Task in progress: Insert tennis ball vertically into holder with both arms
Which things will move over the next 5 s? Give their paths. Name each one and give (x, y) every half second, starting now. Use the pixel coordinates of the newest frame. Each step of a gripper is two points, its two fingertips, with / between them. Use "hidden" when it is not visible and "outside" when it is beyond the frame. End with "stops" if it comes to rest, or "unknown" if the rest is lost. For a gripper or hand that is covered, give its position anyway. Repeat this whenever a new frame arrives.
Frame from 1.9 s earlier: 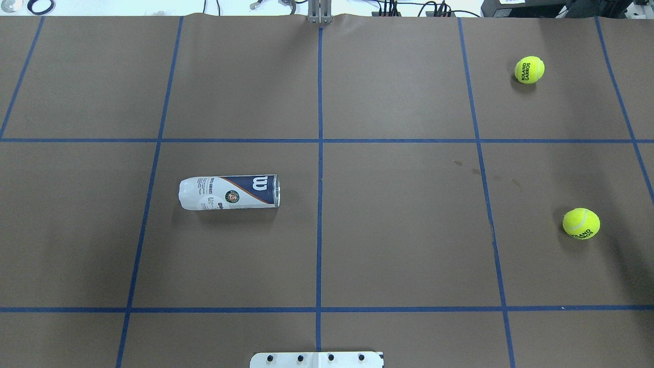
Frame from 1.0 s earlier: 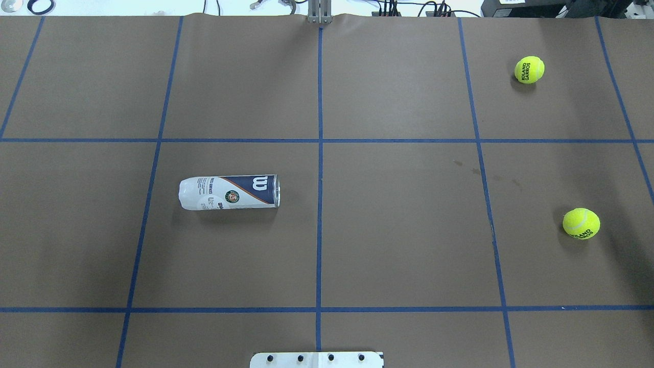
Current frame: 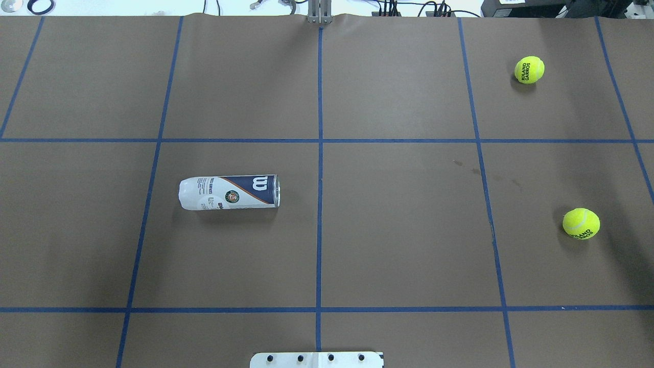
robot's left gripper: outside outside outside outside (65, 93)/(89, 117) (170, 116)/(184, 148) (219, 132)/(226, 168) (262, 147)/(267, 185) (270, 162)/(274, 198) (273, 172)/(276, 208) (271, 175)/(273, 211)

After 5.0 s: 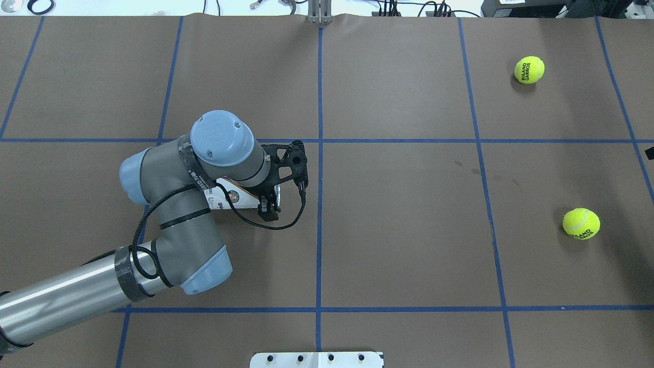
white and blue tennis ball can: (230, 192) (230, 192) (230, 192) (230, 192) (230, 192) (230, 192) (230, 192) (234, 190) (243, 184) (272, 173) (316, 161)
robot's left gripper: (271, 175)/(273, 211) (271, 175)/(273, 211) (274, 177)/(275, 214) (276, 178)/(276, 214) (275, 176)/(275, 213) (275, 175)/(275, 212) (274, 174)/(274, 211) (274, 175)/(274, 208) (285, 165)/(286, 196) (315, 136)/(324, 169) (338, 118)/(356, 149)

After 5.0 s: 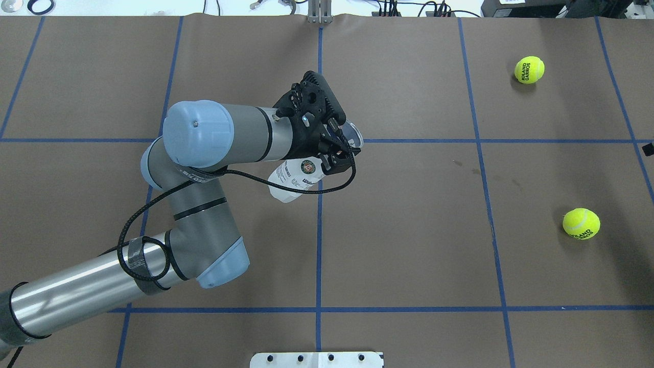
white and blue tennis ball can: (316, 162) (329, 147) (336, 130) (336, 142) (335, 151) (333, 153) (327, 156) (322, 158) (319, 160) (318, 160) (324, 166)
yellow tennis ball: (580, 223) (580, 223) (580, 223) (580, 223) (580, 223) (580, 223) (580, 223) (580, 223) (580, 223) (578, 223) (547, 200)
robot's left gripper: (337, 119)/(355, 150) (342, 94)/(365, 122) (336, 88)/(358, 116) (331, 110)/(352, 137) (330, 113)/(351, 140) (330, 112)/(351, 140) (321, 120)/(340, 147) (316, 121)/(335, 148) (311, 124)/(330, 152) (310, 124)/(328, 152) (316, 130)/(334, 159)
robot's right gripper: (645, 150)/outside (642, 145)/outside (622, 143)/(653, 136) (588, 154)/(619, 148) (568, 195)/(602, 190) (568, 218)/(603, 210) (567, 222)/(601, 214) (565, 224)/(599, 216) (566, 225)/(596, 219) (565, 225)/(589, 219) (537, 206)/(560, 199)

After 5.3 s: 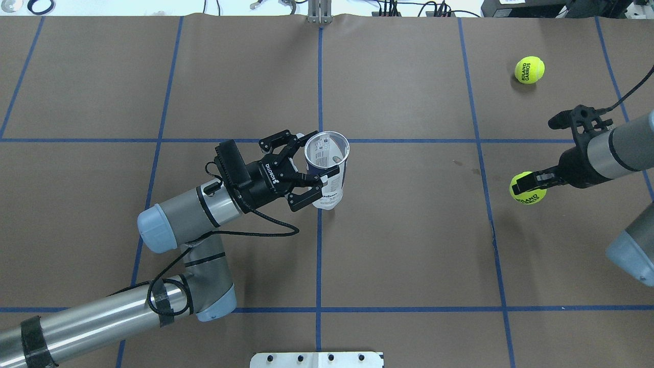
white and blue tennis ball can: (327, 169) (329, 175) (328, 179) (328, 182) (327, 185) stops
yellow tennis ball: (528, 187) (495, 167) (462, 160) (429, 154) (396, 148) (364, 151) (348, 154) (336, 160) (332, 171) (331, 171) (325, 179)
robot's left gripper: (320, 135)/(338, 166) (323, 146)/(341, 178) (322, 155)/(340, 187) stops
robot's right gripper: (515, 190)/(538, 184) (472, 162)/(498, 161) (431, 140)/(461, 143) (408, 137)/(440, 143) (380, 139)/(413, 147) (344, 146)/(378, 155) (329, 150)/(363, 158) (318, 155)/(352, 164) (315, 165)/(349, 172) (315, 166)/(349, 173) (309, 163)/(355, 173)

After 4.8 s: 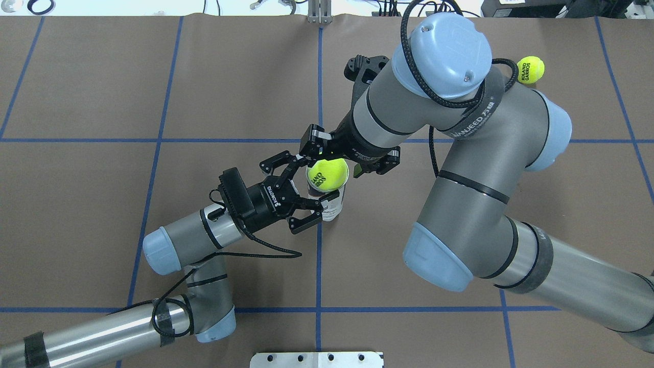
yellow tennis ball: (327, 173) (322, 193) stops
yellow tennis ball: (529, 70) (529, 70) (529, 70) (529, 70) (529, 70) (529, 70) (529, 70) (529, 70) (527, 66) (500, 65) (444, 87)
robot's right gripper: (312, 164)/(352, 173) (308, 163)/(355, 173) (341, 144)/(387, 156) (432, 105)/(474, 110) (489, 71)/(526, 73) (512, 63)/(548, 63) (511, 61)/(546, 62) (511, 69)/(545, 69) (512, 68)/(537, 69) (492, 53)/(520, 55) (427, 84)/(458, 93)

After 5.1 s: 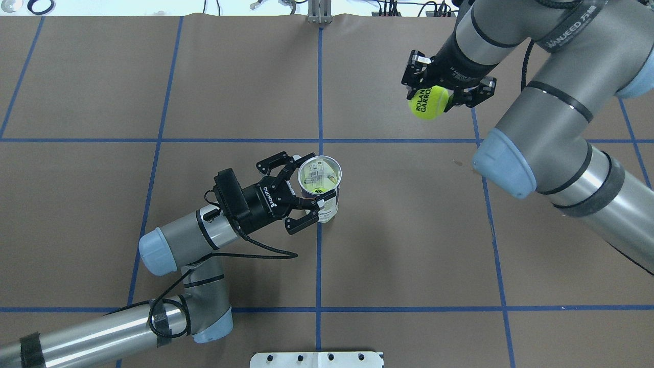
yellow tennis ball: (428, 100) (366, 146) (334, 172) (325, 171) (317, 170) (317, 170) (318, 186) (318, 191) stops
robot's left gripper: (317, 157)/(335, 190) (316, 156)/(334, 188) (315, 155)/(334, 188) (314, 156)/(334, 189) (314, 155)/(333, 189) (313, 155)/(333, 188) (313, 155)/(332, 188) (313, 154)/(333, 188) (296, 143)/(319, 182) (208, 91)/(243, 118) (111, 52)/(155, 68)
robot's right gripper: (411, 96)/(443, 106) (345, 141)/(379, 156) (316, 165)/(350, 179) (302, 163)/(337, 177) (299, 161)/(333, 174) (300, 161)/(333, 174) (296, 159)/(338, 175) (294, 155)/(341, 173) (329, 128)/(375, 148) (395, 108)/(439, 123) (464, 92)/(510, 98)

